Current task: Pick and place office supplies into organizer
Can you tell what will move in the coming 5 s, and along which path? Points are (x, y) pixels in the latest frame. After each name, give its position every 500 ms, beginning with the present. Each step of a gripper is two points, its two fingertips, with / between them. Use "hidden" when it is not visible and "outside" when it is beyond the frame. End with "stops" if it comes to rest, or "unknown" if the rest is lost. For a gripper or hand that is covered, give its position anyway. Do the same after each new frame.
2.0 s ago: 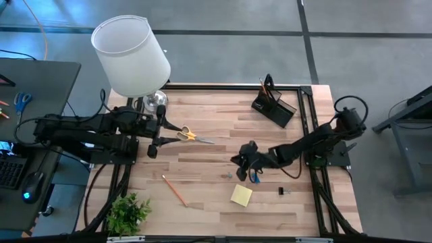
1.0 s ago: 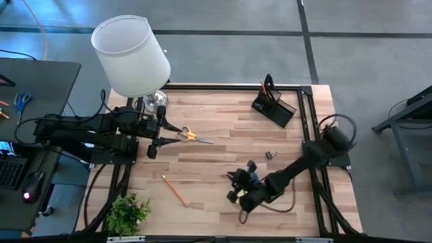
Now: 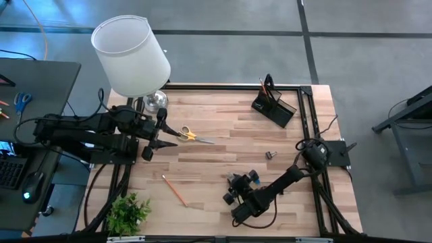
robot's right gripper: (228, 179)/(233, 174) (227, 178)/(231, 175) (229, 177)/(230, 176) (229, 178)/(231, 177) (229, 177)/(230, 177) (230, 176)/(230, 176) (233, 173)/(234, 173) (224, 178)/(225, 173) (225, 176)/(224, 172) (225, 170)/(223, 167) (229, 166)/(226, 163)

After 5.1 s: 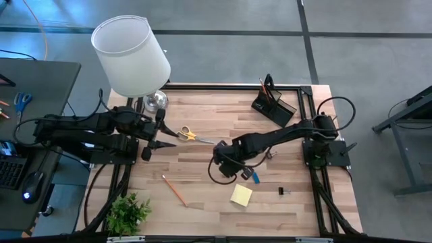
robot's right gripper: (229, 167)/(227, 165) (227, 173)/(224, 171) (228, 175)/(222, 172) (229, 175)/(223, 173) (229, 175)/(225, 173) (225, 162)/(222, 160) (229, 158)/(226, 156) stops

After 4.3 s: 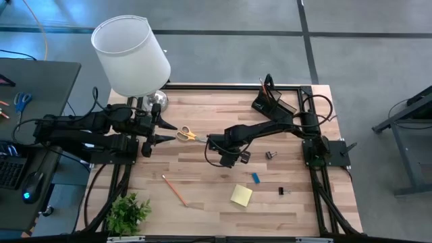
robot's right gripper: (228, 158)/(225, 157) (228, 159)/(224, 158) (227, 156)/(223, 155) (229, 158)/(225, 157) (229, 160)/(226, 158) (228, 165)/(223, 162) (229, 167)/(222, 164) (223, 164)/(219, 162) (220, 161)/(219, 157) (226, 159)/(229, 156) (217, 163)/(224, 160)

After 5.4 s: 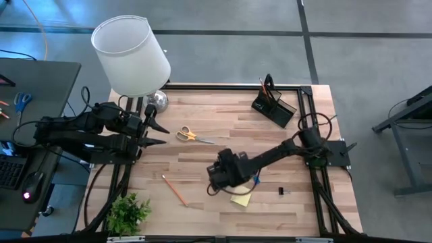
small grey binder clip: hidden (227, 164) (227, 164) (227, 163) (227, 161) (227, 159) (230, 144) hidden hidden hidden hidden
robot's right gripper: (218, 160)/(225, 157) (217, 169)/(222, 167) (220, 167)/(226, 164) (222, 162)/(227, 160) (223, 162)/(227, 160) (224, 162)/(227, 161) (229, 148)/(231, 147) (235, 119)/(237, 118) (250, 103)/(252, 102) (254, 100)/(256, 99) (257, 98)/(259, 97)

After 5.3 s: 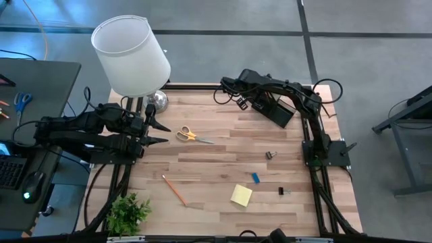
robot's right gripper: (258, 96)/(260, 94) (257, 97)/(261, 94) (246, 108)/(250, 104) (223, 146)/(226, 141) (234, 164)/(236, 159) (207, 196)/(208, 189) (247, 163)/(250, 155) (259, 152)/(263, 143) (265, 156)/(266, 145) (268, 161)/(266, 149) (270, 161)/(268, 149)

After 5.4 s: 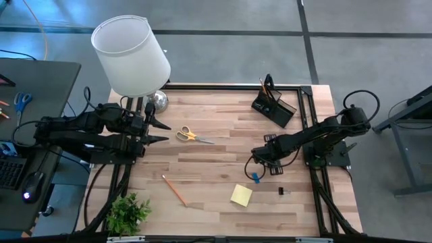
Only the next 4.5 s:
robot's right gripper: (269, 160)/(267, 153) (257, 158)/(257, 150) (244, 127)/(245, 120) (257, 107)/(260, 101) (259, 104)/(264, 98) (254, 118)/(260, 113) (257, 169)/(261, 162) (271, 194)/(273, 183) (280, 196)/(280, 185) (278, 197)/(278, 185)

